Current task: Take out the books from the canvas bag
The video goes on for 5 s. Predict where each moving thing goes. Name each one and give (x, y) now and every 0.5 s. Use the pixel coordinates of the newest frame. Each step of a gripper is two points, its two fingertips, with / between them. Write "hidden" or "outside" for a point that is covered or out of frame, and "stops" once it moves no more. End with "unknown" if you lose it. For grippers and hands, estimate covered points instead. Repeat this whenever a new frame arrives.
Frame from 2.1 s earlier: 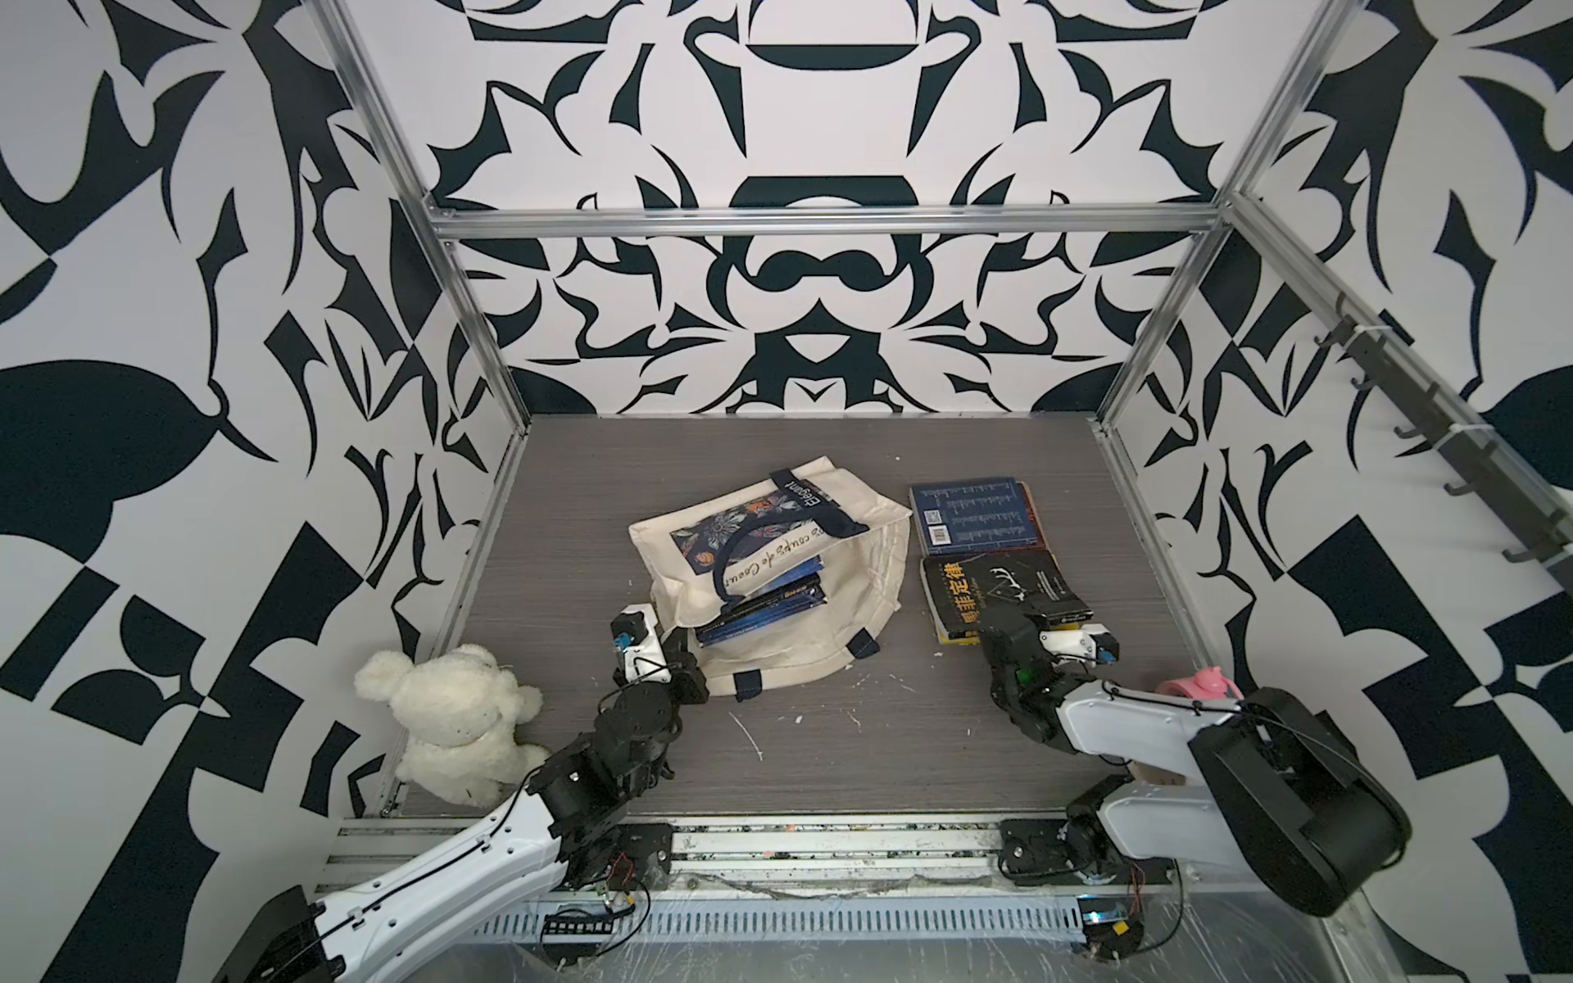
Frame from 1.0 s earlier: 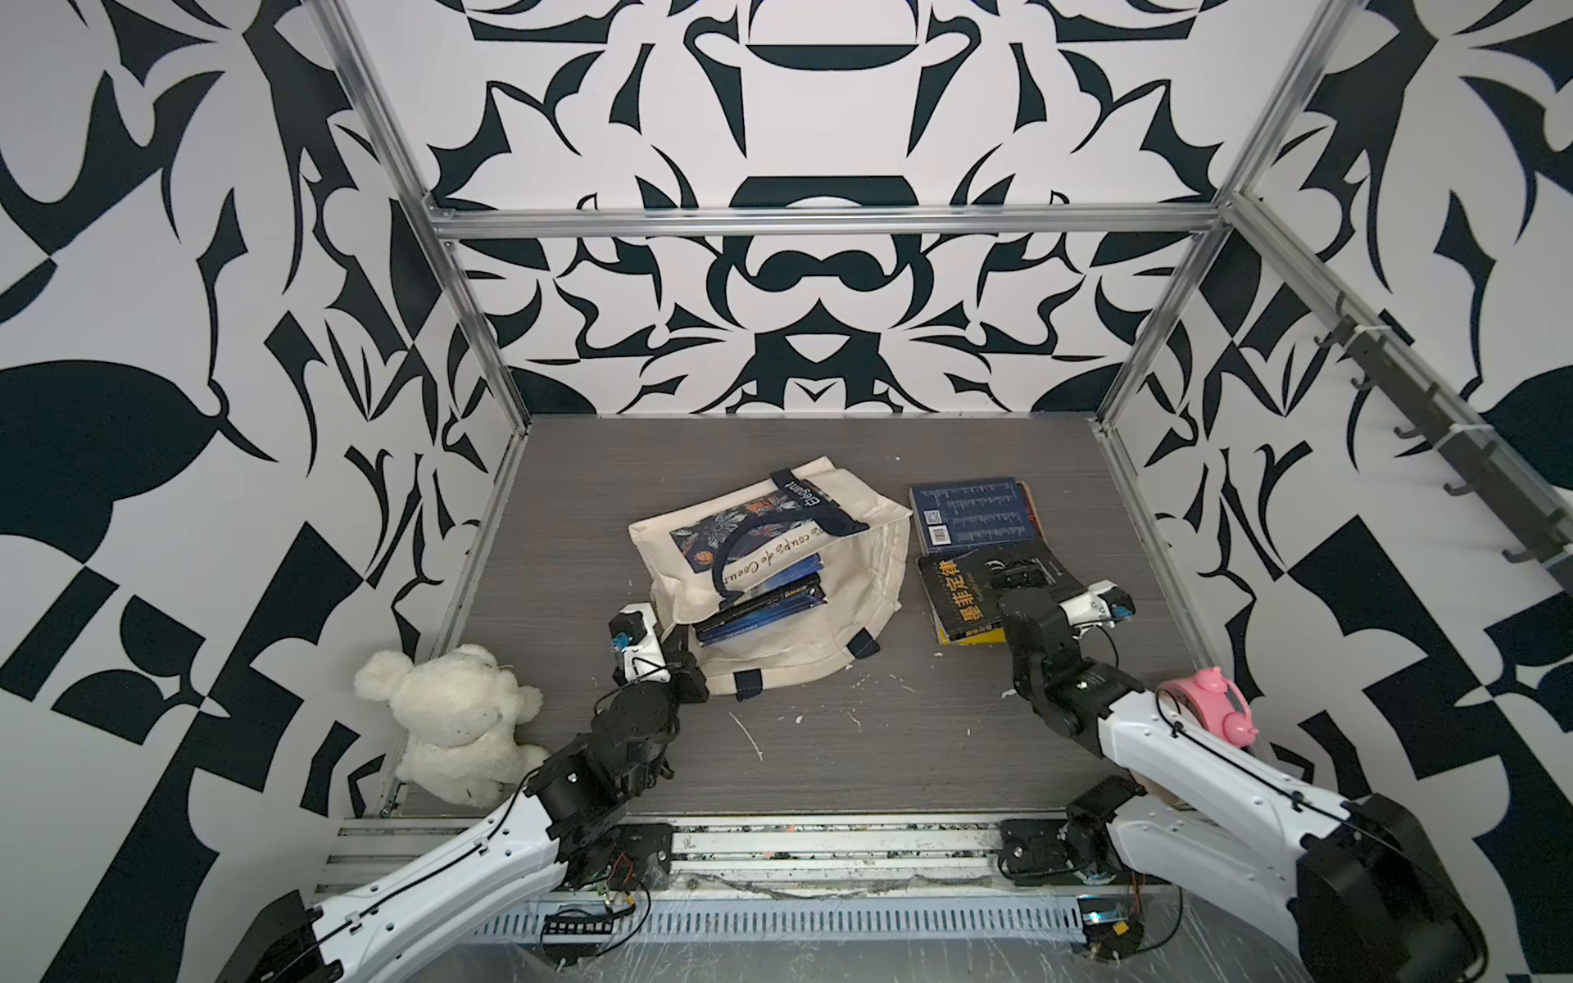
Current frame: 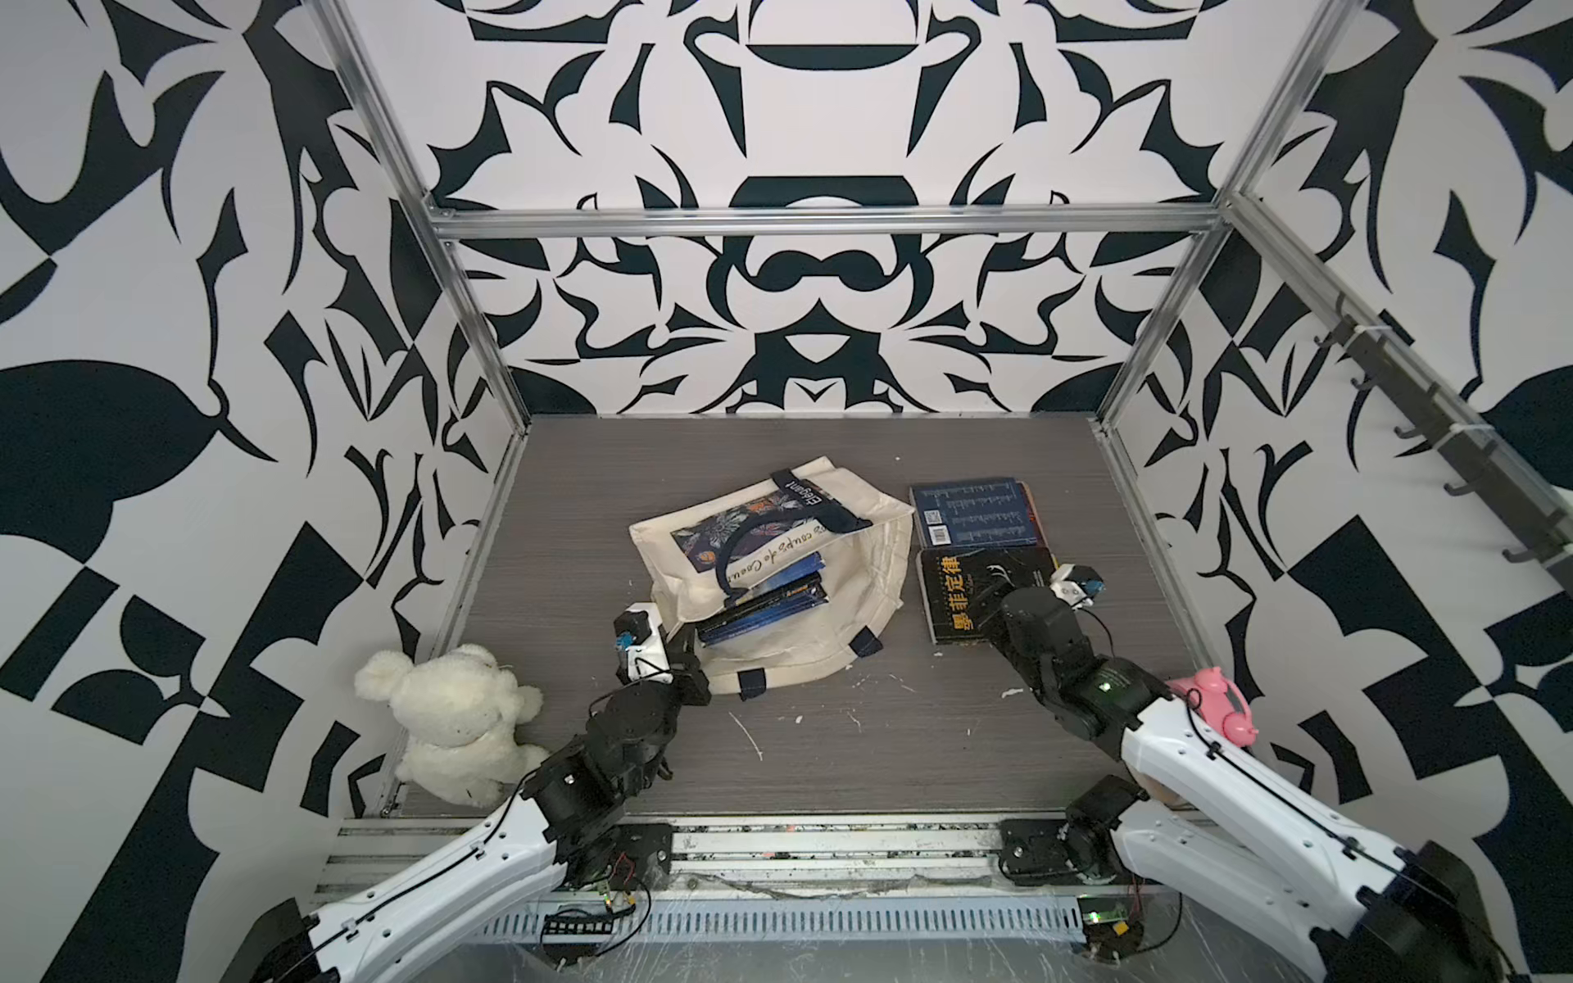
right gripper: (973, 595)/(983, 617) (900, 632)/(907, 671) (814, 651)/(821, 695) (769, 629)/(774, 673) (767, 602)/(764, 632) (764, 592)/(759, 619) (760, 586)/(754, 613) (758, 592)/(750, 619) stops

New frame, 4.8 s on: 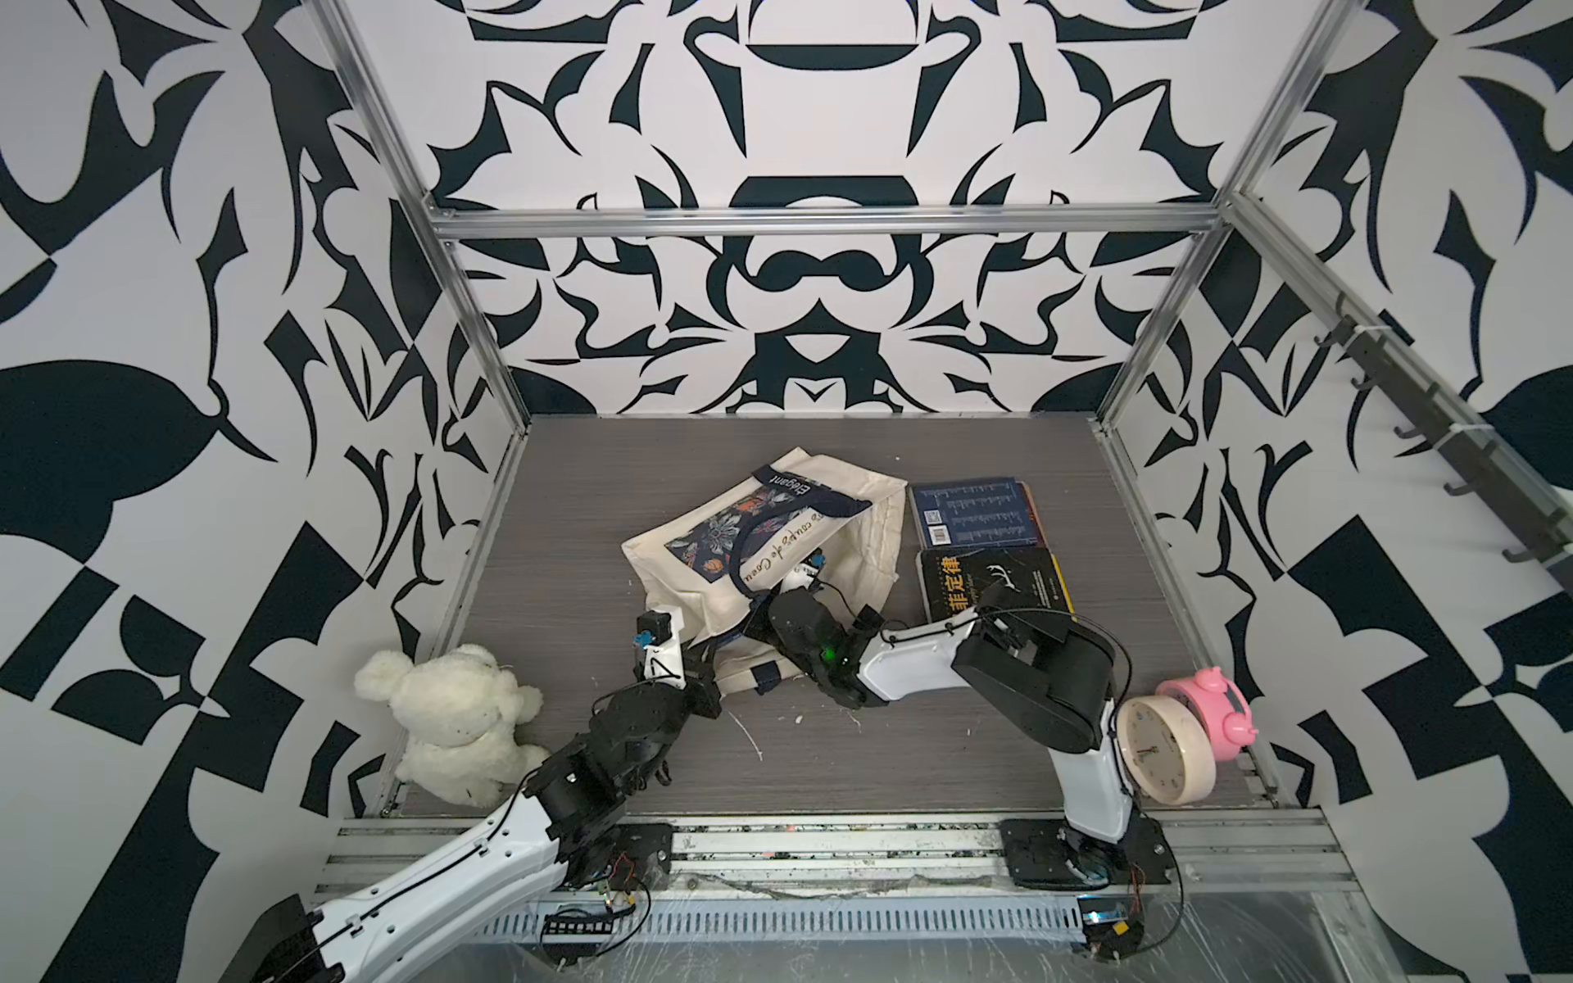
cream canvas bag: (767, 563) (767, 563) (767, 563) (766, 563) (760, 562) (743, 558) (731, 556) stops
right gripper: (752, 595)/(745, 622) (750, 595)/(742, 622) (755, 595)/(747, 622) (758, 594)/(751, 621) (754, 592)/(746, 619) (750, 580)/(743, 607) (748, 570)/(740, 595) (746, 565)/(738, 590) (751, 557)/(743, 581) (763, 546)/(756, 571) (767, 541)/(760, 566)

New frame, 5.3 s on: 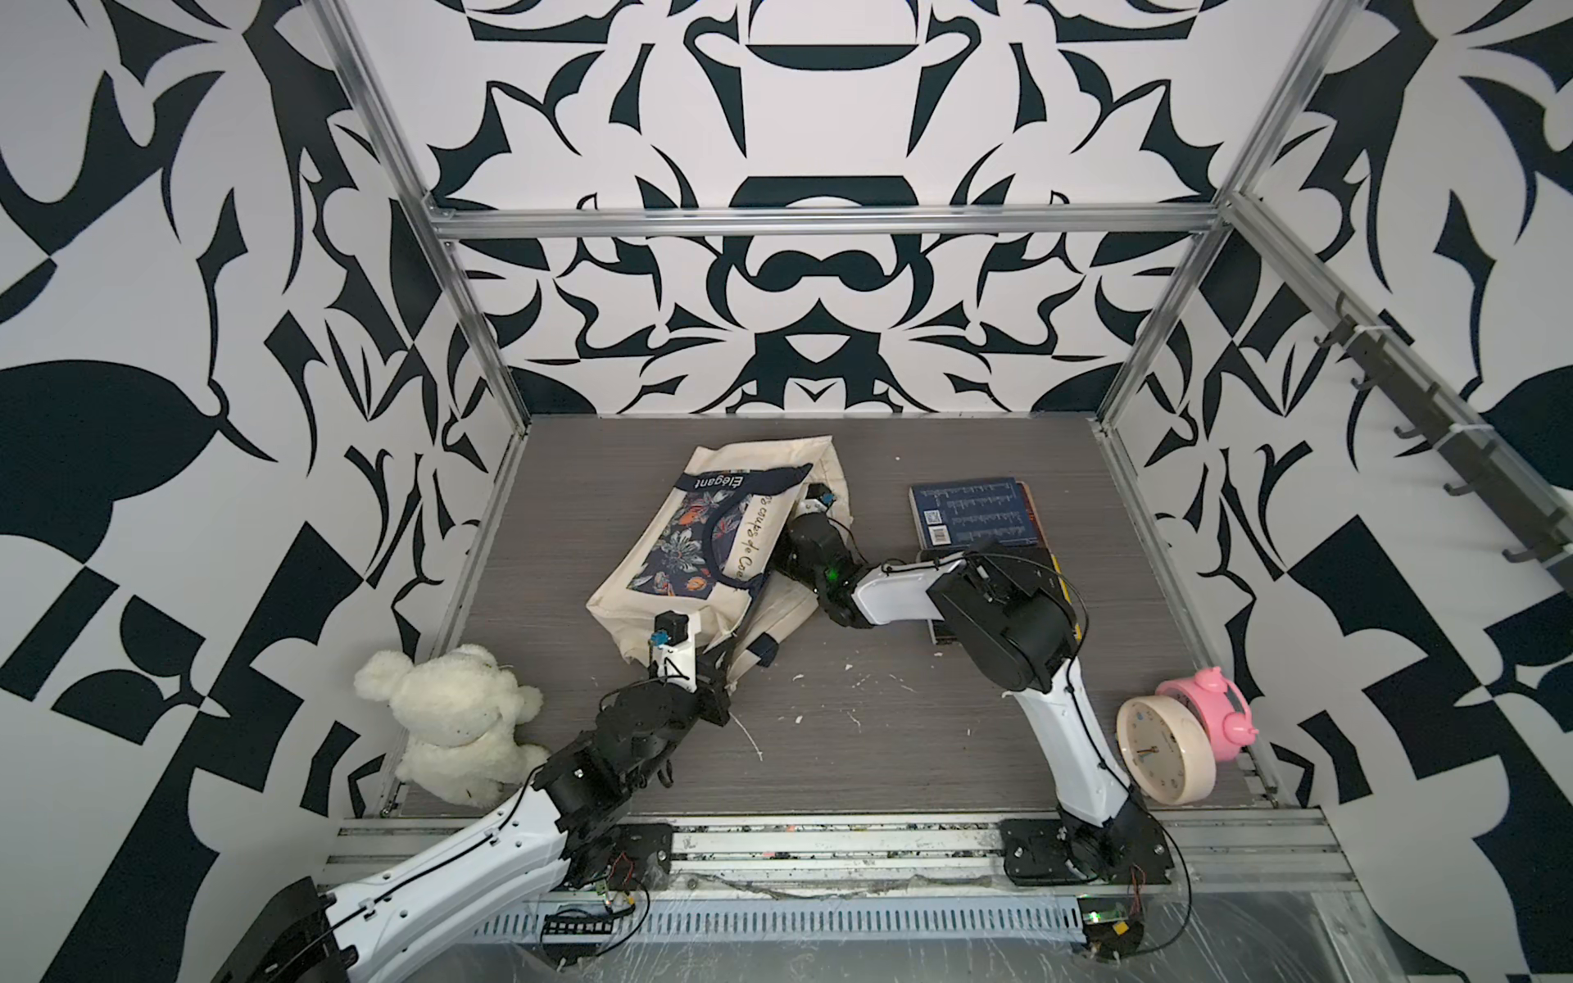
blue and green landscape book: hidden hidden hidden hidden (777, 548) (828, 541) (954, 523) (1010, 511) (1000, 509) (989, 506) (980, 504)
left gripper: (723, 639)/(732, 641) (728, 639)/(737, 641) (728, 639)/(737, 641) (715, 637)/(724, 639) (699, 639)/(709, 641) (676, 639)/(686, 641) (666, 634)/(676, 636) (673, 641)/(683, 644) (679, 643)/(689, 646) stops
right gripper: (764, 538)/(757, 563) (767, 538)/(759, 563) (742, 573)/(740, 587) (751, 571)/(748, 583) (782, 561)/(780, 576) (838, 555)/(838, 573) (968, 533)/(966, 553) (1015, 526)/(1008, 543) (1003, 518)/(997, 533) (990, 510)/(987, 524) (980, 502)/(977, 516)

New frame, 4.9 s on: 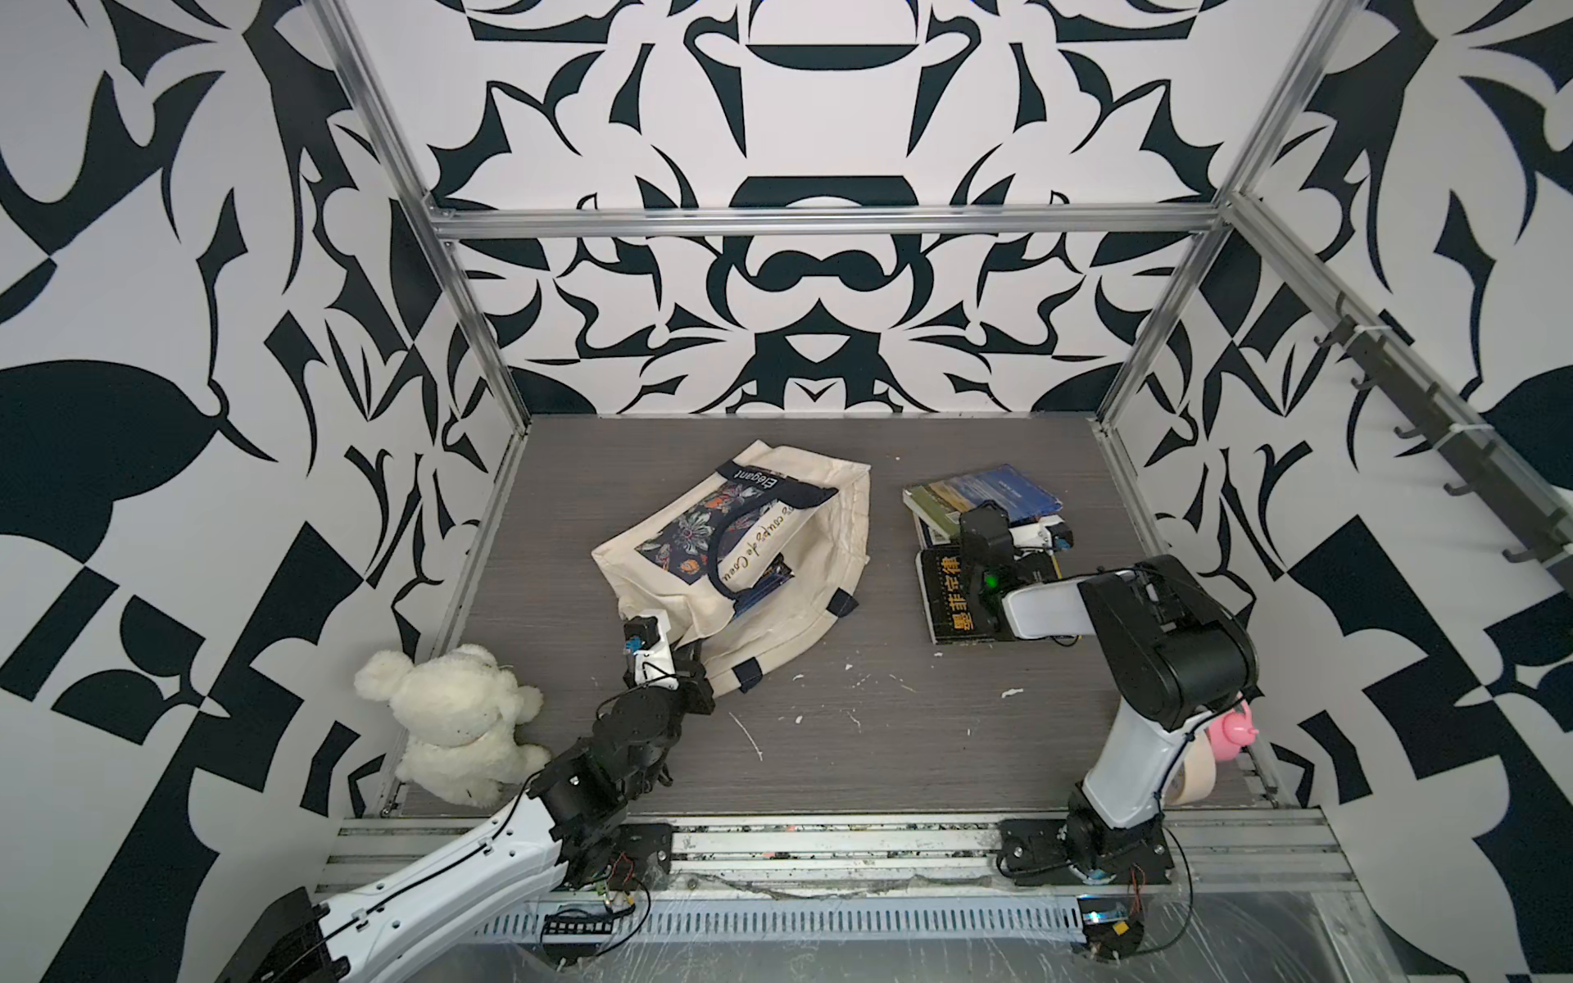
cream canvas bag: (740, 563) (740, 563) (741, 564) (743, 566) (745, 568) (745, 568) (745, 568) (745, 568) (748, 565) (776, 565) (810, 569)
left gripper: (688, 646)/(698, 649) (691, 646)/(700, 649) (687, 640)/(705, 631) (684, 634)/(709, 612) (692, 625)/(723, 596) (748, 603)/(777, 587) (788, 580)/(815, 573) (806, 539)/(828, 544) (830, 501)/(844, 510) (847, 487)/(857, 494) (855, 484)/(865, 491)
right gripper: (981, 504)/(978, 516) (978, 497)/(974, 516) (982, 499)/(971, 524) (985, 502)/(968, 533) (989, 514)/(967, 550) (991, 568)/(971, 600) (994, 614)/(975, 643) (990, 629)/(970, 658) (986, 629)/(966, 659) (947, 634)/(943, 670) (877, 642)/(893, 686)

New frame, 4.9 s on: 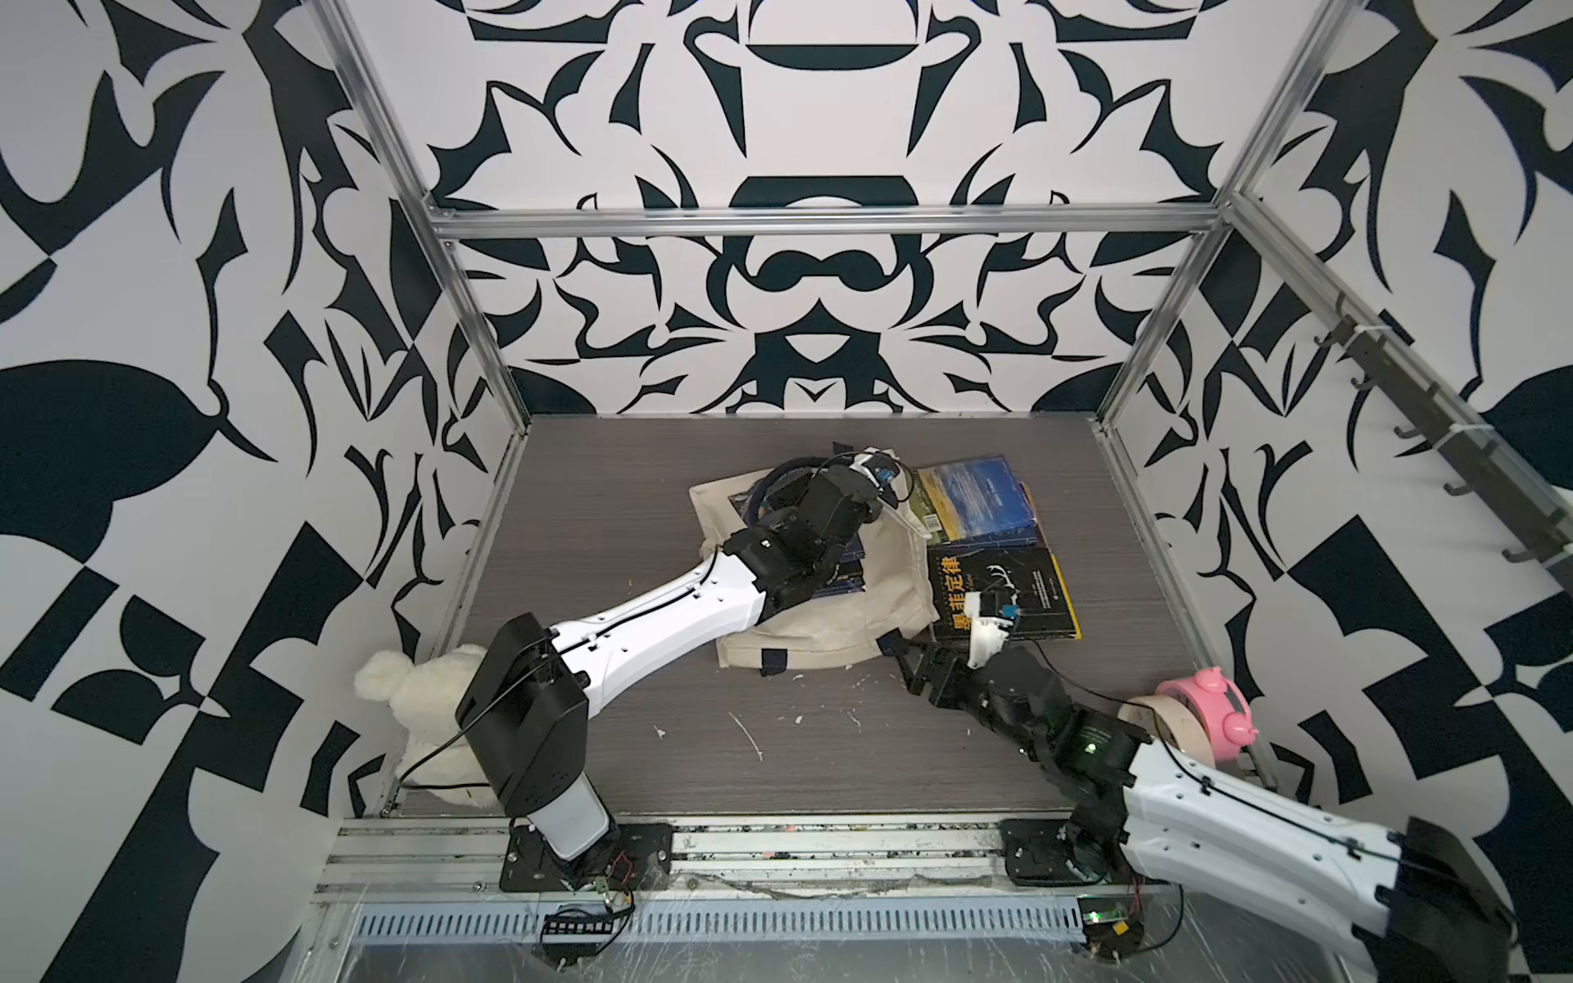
cream canvas bag: (811, 568) (807, 574) (802, 587) (801, 590) (801, 594) (801, 597) (801, 599) (802, 600) (804, 600) (803, 597) (798, 585)
black book with barcode: (806, 560) (802, 566) hidden hidden hidden hidden hidden hidden hidden (805, 599) (801, 585)
right gripper: (895, 641)/(912, 686) (807, 643)/(816, 688) (795, 610)/(790, 645) (804, 584)/(797, 614) (804, 582)/(797, 611) (806, 579)/(798, 609) (808, 576)/(801, 605) (801, 596)/(793, 625) (794, 619)/(783, 648) (796, 622)/(782, 649) (805, 599)/(793, 626)

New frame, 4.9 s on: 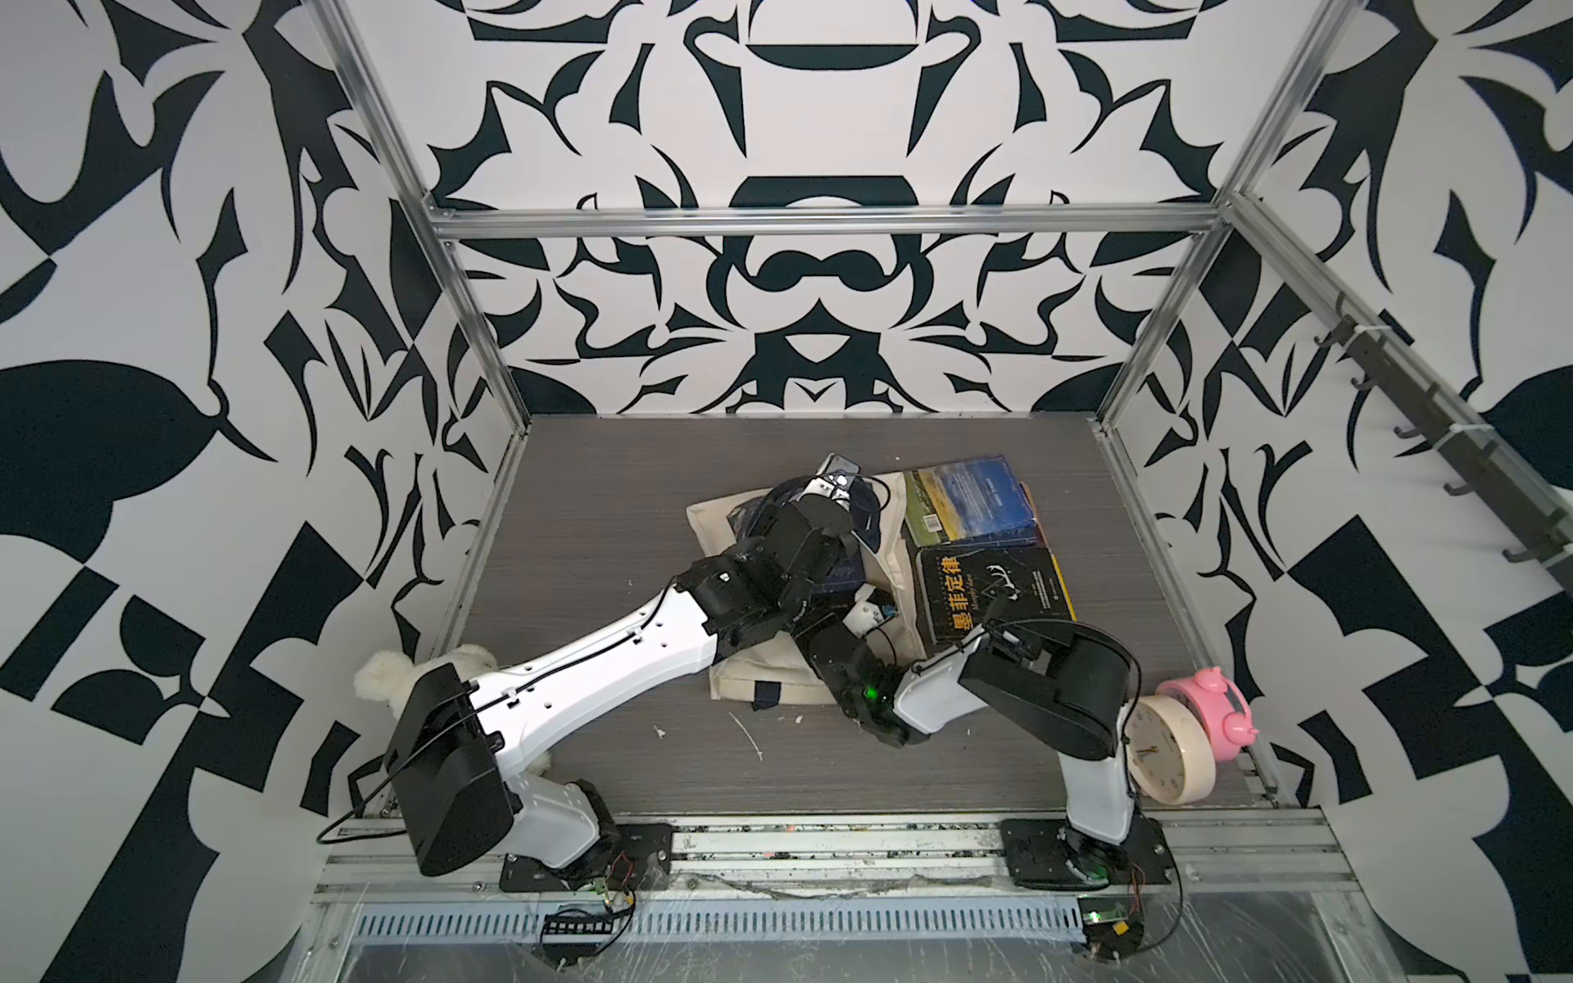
cream canvas bag: (799, 587) (797, 575) (795, 574) (794, 577) (794, 584) (791, 585) (782, 574) (779, 573) (777, 573) (766, 575) (753, 574)
black book with barcode: (801, 585) hidden hidden hidden hidden (789, 589) (783, 582) (782, 580) (783, 584) (792, 605) (800, 623)
left gripper: (841, 506)/(850, 514) (830, 506)/(840, 514) (830, 506)/(840, 514) (831, 506)/(841, 514) (829, 496)/(839, 503) (825, 484)/(835, 491) (817, 478)/(827, 486) (814, 477)/(823, 484) (812, 475)/(822, 482) (806, 466)/(815, 474) (796, 460)/(806, 467)
right gripper: (804, 602)/(791, 629) (812, 588)/(798, 613) (817, 581)/(804, 604) (815, 582)/(806, 598) (816, 601)/(809, 616) (815, 617)/(807, 633) (808, 614)/(797, 635) (807, 607)/(795, 628) (812, 605)/(802, 621) (826, 617)/(819, 632) (843, 630)/(839, 645)

